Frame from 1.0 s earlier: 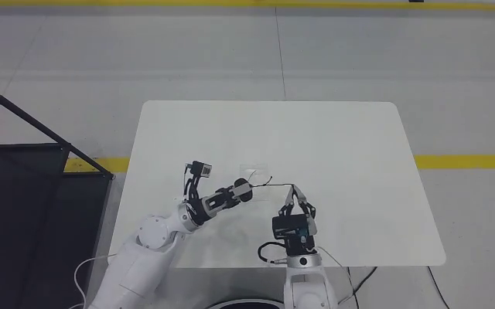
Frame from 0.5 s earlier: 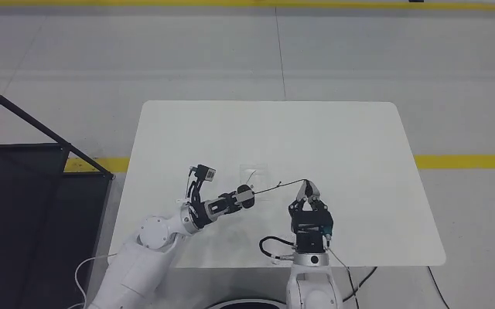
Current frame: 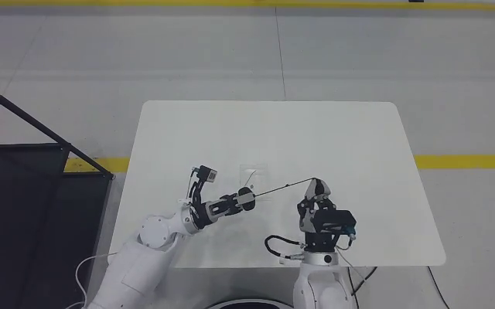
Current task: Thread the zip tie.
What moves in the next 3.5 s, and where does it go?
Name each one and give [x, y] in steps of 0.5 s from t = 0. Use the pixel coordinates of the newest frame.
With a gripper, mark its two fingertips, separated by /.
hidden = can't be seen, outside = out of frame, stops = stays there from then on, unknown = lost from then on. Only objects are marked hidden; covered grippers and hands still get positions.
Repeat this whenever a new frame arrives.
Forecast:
thin black tie: [285, 186] [277, 182] [259, 195] [251, 196] [248, 194] [247, 186] [248, 181] [249, 180]
black coiled bundle: [246, 199] [245, 197] [212, 188] [200, 192] stops
robot's left gripper: [255, 194]/[255, 194] [254, 193]/[254, 193] [219, 182]/[203, 192] [208, 186]/[187, 197] stops
robot's right gripper: [312, 178]/[313, 178] [298, 183]/[298, 183] [279, 200]/[280, 200] [273, 208]/[274, 208] [267, 210]/[268, 210] [266, 198]/[267, 198] [264, 194]/[268, 193] [261, 194]/[272, 192]

